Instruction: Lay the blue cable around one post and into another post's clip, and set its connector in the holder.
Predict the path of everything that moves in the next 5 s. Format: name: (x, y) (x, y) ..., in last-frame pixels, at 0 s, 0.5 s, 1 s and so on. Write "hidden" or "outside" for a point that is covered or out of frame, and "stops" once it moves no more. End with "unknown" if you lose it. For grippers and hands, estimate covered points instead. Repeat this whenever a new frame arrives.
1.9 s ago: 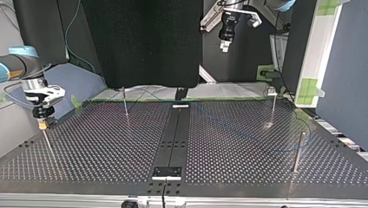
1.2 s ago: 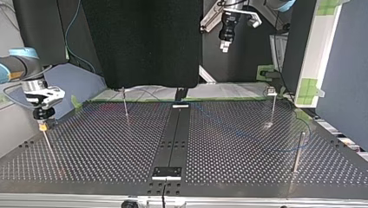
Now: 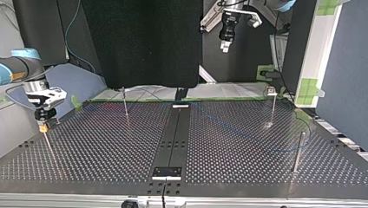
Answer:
robot's left gripper: (224, 49) (224, 49) (224, 49) (224, 49) (224, 49) (224, 49) (224, 49) (223, 47) (223, 49) (219, 62) (221, 64)
robot's right gripper: (49, 125) (49, 125) (48, 125) (46, 125) (41, 123) (35, 116) (27, 114) (36, 114) (68, 99) (94, 94) (116, 90)

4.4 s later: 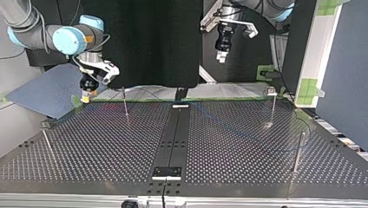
robot's left gripper: (220, 60) (221, 64) (222, 65) (228, 66) (231, 66) stops
robot's right gripper: (89, 95) (111, 91) (134, 85) (151, 70) (152, 70) (159, 64) stops

